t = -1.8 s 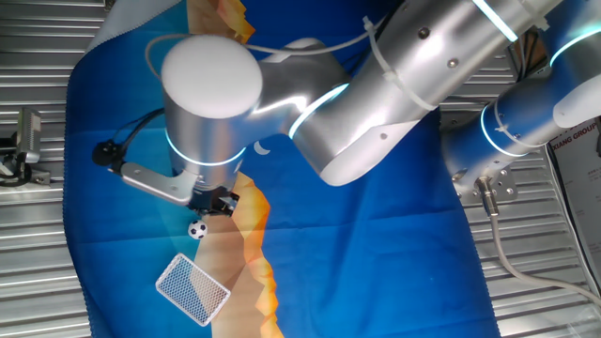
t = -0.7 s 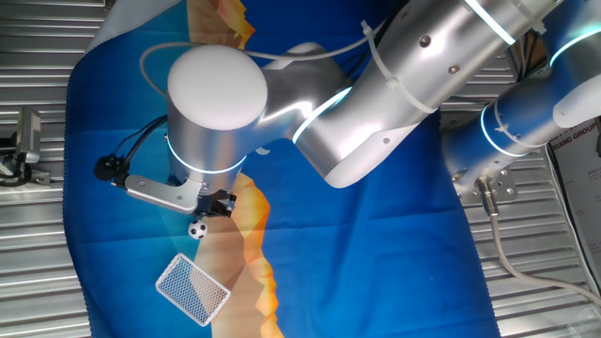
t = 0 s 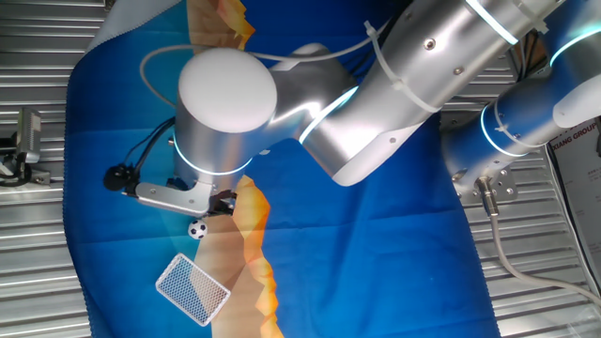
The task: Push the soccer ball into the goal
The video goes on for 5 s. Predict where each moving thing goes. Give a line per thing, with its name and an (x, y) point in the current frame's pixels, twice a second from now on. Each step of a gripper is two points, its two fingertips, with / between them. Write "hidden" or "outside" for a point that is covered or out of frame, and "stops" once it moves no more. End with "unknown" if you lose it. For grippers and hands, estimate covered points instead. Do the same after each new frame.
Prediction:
small black and white soccer ball: (197, 229) (196, 232) (196, 234) (194, 237) (190, 240) (189, 242) (189, 243) (193, 252) stops
gripper: (196, 214)/(196, 214) (196, 214)/(196, 214) (195, 215)/(195, 215) (189, 226)/(189, 226) (190, 225)/(190, 225) (188, 226)/(188, 226) (187, 226)/(187, 226) (183, 238)/(183, 238) (186, 231)/(186, 231) (192, 226)/(192, 226) (195, 228)/(195, 228)

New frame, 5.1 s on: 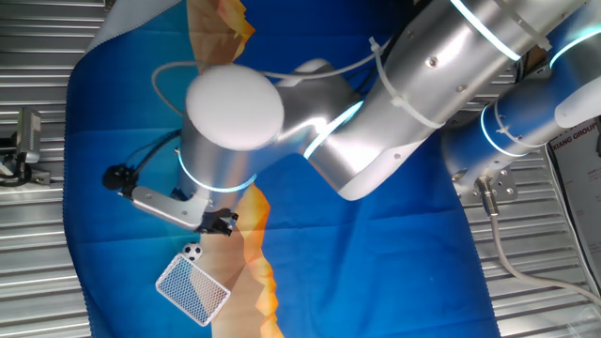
small black and white soccer ball: (193, 252) (193, 252) (193, 252) (193, 252) (193, 252) hidden (187, 287) (187, 287) (188, 278) stops
gripper: (197, 229)/(197, 229) (200, 231)/(200, 231) (203, 235)/(203, 235) (202, 235)/(202, 235) (202, 236)/(202, 236) (199, 240)/(199, 240) (198, 246)/(198, 246) (202, 242)/(202, 242) stops

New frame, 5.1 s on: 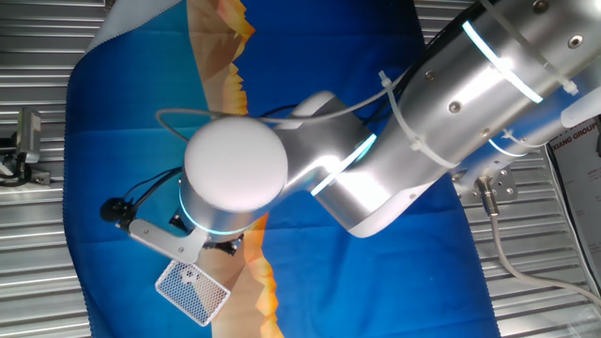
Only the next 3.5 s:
gripper: (204, 237)/(204, 237) (207, 230)/(207, 230) (223, 213)/(223, 213) (251, 198)/(251, 198) (265, 201)/(265, 201) stops

